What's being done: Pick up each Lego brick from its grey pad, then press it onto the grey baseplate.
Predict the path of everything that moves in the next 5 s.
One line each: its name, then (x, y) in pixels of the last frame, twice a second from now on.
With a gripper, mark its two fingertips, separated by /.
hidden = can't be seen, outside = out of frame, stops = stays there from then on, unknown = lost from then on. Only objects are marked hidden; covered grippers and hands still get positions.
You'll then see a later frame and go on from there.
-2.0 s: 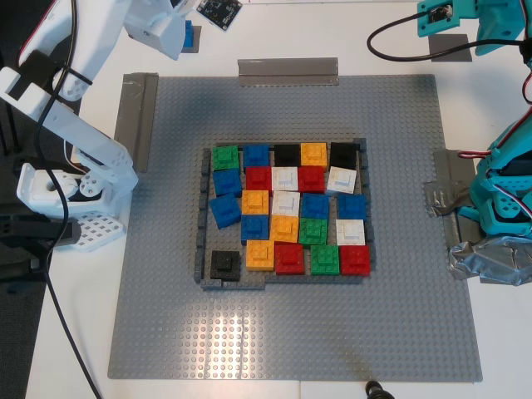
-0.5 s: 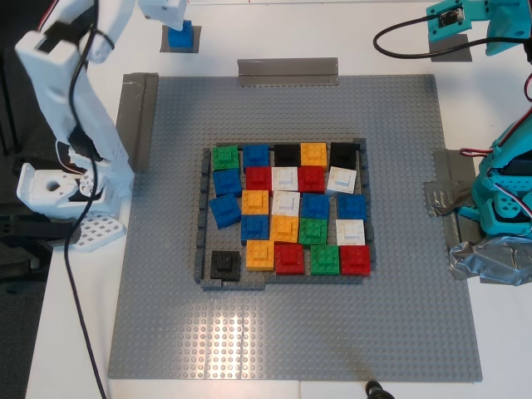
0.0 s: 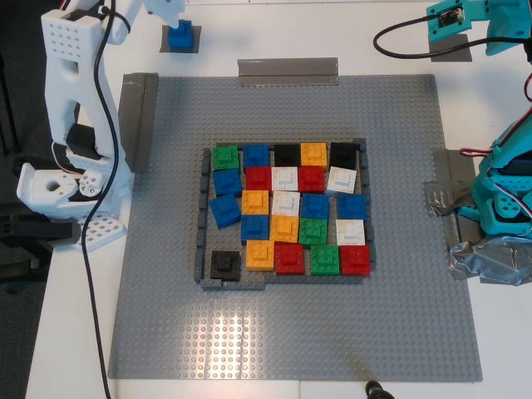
blue brick: (180, 35) (180, 35) (180, 35) (180, 35) (181, 35) (181, 34) (181, 33) (180, 32) (185, 27) (181, 43) (189, 93)
robot's right gripper: (178, 27)/(178, 27) (180, 34)/(183, 18) (178, 36)/(180, 20) (179, 39)/(180, 23) (186, 36)/(187, 23) (187, 32)/(188, 18) (183, 33)/(185, 19) (182, 32)/(183, 25) (184, 29)/(185, 23) (182, 40)/(186, 33) (185, 90)/(192, 84)

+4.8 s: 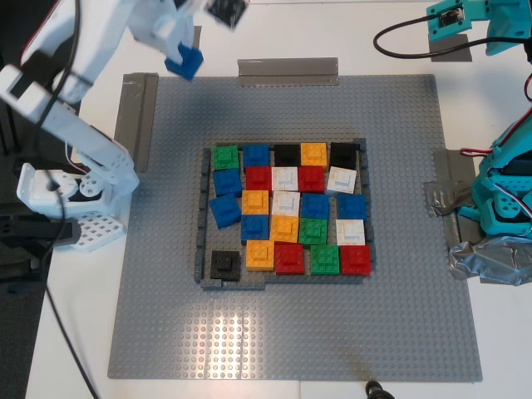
blue brick: (184, 62) (198, 140) (210, 193) (219, 234) (215, 232) (216, 236) (218, 239) (216, 230) (219, 233) (222, 237) (222, 237)
robot's right gripper: (182, 62)/(188, 55) (188, 139)/(196, 133) (213, 213)/(222, 208) (209, 231)/(219, 228) (202, 231)/(212, 230) (212, 239)/(222, 239) (205, 235)/(214, 235) (205, 225)/(214, 225) (214, 217)/(223, 217) (213, 221)/(232, 220) (205, 174)/(207, 174)

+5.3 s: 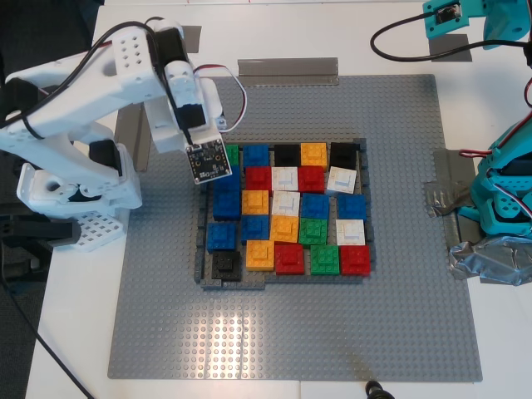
green brick: (225, 158) hidden hidden hidden (245, 154) stops
blue brick: (256, 155) (256, 155) (256, 155) (262, 155) (271, 154) stops
blue brick: (227, 180) (227, 180) (227, 180) (227, 180) (227, 180) (227, 180) (227, 180) (227, 180) hidden hidden (245, 178)
red brick: (258, 179) (258, 179) (258, 179) (258, 179) (258, 179) (258, 179) (258, 179) (258, 179) (259, 179) (260, 179) (271, 177)
white brick: (284, 179) (284, 179) (284, 179) (284, 179) (284, 179) (284, 179) (284, 179) (284, 179) (285, 179) (287, 179) (298, 178)
red brick: (311, 179) (311, 179) (311, 179) (311, 179) (311, 179) (311, 179) (311, 179) (311, 179) (311, 179) (313, 179) (323, 179)
robot's right gripper: (195, 154)/(196, 154) (204, 156)/(205, 156) (201, 160)/(201, 160) (213, 160)/(213, 160) (232, 162)/(232, 162) (238, 158)/(238, 158) (210, 157)/(210, 157) (193, 180)/(193, 180) (211, 181)/(211, 181) (219, 183)/(219, 183) (234, 179)/(234, 179)

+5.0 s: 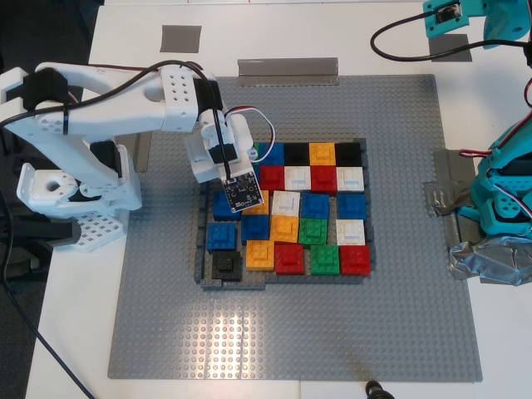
blue brick: (227, 207) (227, 207) (227, 207) (227, 207) (227, 207) (232, 206) (240, 204) (244, 203) stops
yellow brick: (255, 202) (255, 202) (255, 202) (255, 202) (255, 202) (260, 202) (267, 202) (271, 202) stops
white brick: (286, 204) (286, 204) (286, 204) (286, 204) (286, 204) (289, 203) (294, 203) stops
robot's right gripper: (234, 179)/(234, 179) (232, 179)/(232, 179) (208, 175)/(208, 175) (194, 193)/(194, 193) (209, 198)/(209, 198) (216, 204)/(216, 204) (231, 205)/(231, 205) (233, 204)/(233, 204) (222, 192)/(222, 192) (202, 212)/(202, 212) (202, 237)/(202, 237)

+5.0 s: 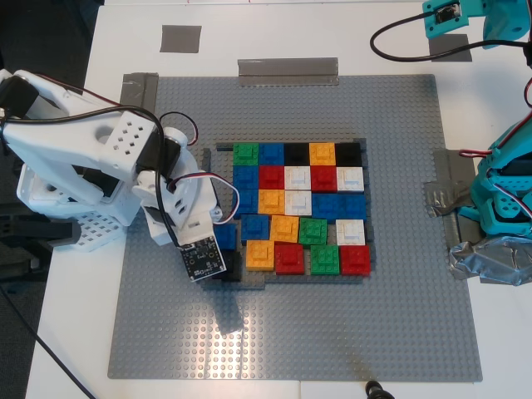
blue brick: (222, 237) (224, 237) (234, 234) (242, 233) (241, 232) (239, 230) stops
blue brick: (254, 228) (254, 228) (260, 227) (269, 227) stops
yellow brick: (284, 229) (284, 229) (288, 229) (296, 229) stops
green brick: (313, 232) (313, 232) (315, 232) (323, 232) stops
robot's right gripper: (202, 237)/(202, 237) (214, 243)/(214, 243) (221, 233)/(221, 233) (234, 229)/(234, 229) (228, 224)/(228, 224) (221, 222)/(221, 222) (203, 235)/(203, 235) (202, 272)/(202, 272) (216, 275)/(216, 275) (228, 263)/(228, 263) (244, 258)/(244, 258)

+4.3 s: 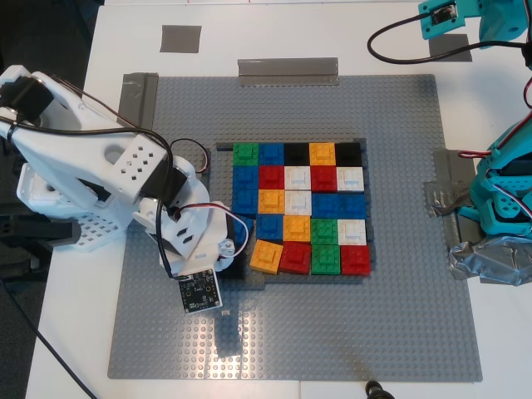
black brick: (230, 264) (234, 262) (237, 259) (241, 257) stops
robot's right gripper: (224, 269)/(224, 269) (233, 258)/(233, 258) (258, 257)/(258, 257) (244, 214)/(244, 214) (238, 166)/(238, 166) (222, 98)/(222, 98) (187, 64)/(187, 64) (188, 43)/(188, 43) (196, 42)/(196, 42) (193, 42)/(193, 42) (188, 49)/(188, 49)

